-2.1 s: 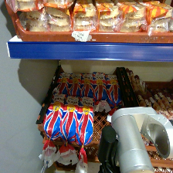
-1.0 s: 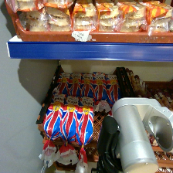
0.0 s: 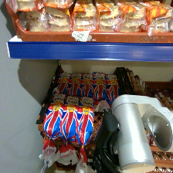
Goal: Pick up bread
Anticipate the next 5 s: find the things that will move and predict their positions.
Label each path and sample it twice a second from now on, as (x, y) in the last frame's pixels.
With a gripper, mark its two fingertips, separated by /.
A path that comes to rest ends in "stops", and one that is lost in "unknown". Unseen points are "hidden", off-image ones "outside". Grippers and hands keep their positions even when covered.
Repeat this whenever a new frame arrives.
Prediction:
black robot gripper: (99, 145)/(107, 115) (95, 144)/(105, 113) (90, 146)/(102, 113) (86, 148)/(100, 113) (83, 147)/(98, 114) (81, 145)/(97, 114) (79, 143)/(96, 115) (78, 142)/(95, 115) (78, 141)/(93, 115) (77, 139)/(92, 116) (77, 138)/(91, 117)

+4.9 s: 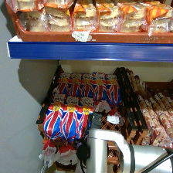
black robot gripper: (77, 138)/(91, 116) (76, 137)/(90, 117) (76, 137)/(89, 117) (77, 135)/(90, 117) (78, 133)/(90, 118) (79, 132)/(90, 119) (80, 132)/(91, 119) (80, 131)/(91, 119) (81, 131)/(92, 119) stops

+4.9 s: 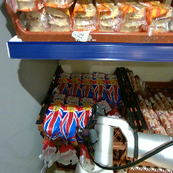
Union Jack bread bag: (86, 127) (86, 128) (86, 129) (86, 130) (86, 133) (86, 136) (87, 140) (88, 144) (89, 149) (89, 156) (89, 161)
black robot gripper: (81, 130)/(94, 117) (81, 129)/(94, 117) (81, 129)/(95, 117) (81, 128)/(95, 116) (81, 129)/(96, 117) (82, 130)/(96, 119) (83, 133)/(97, 121) (84, 136)/(98, 125) (84, 141)/(99, 130) (85, 147)/(99, 136) (85, 150)/(99, 140)

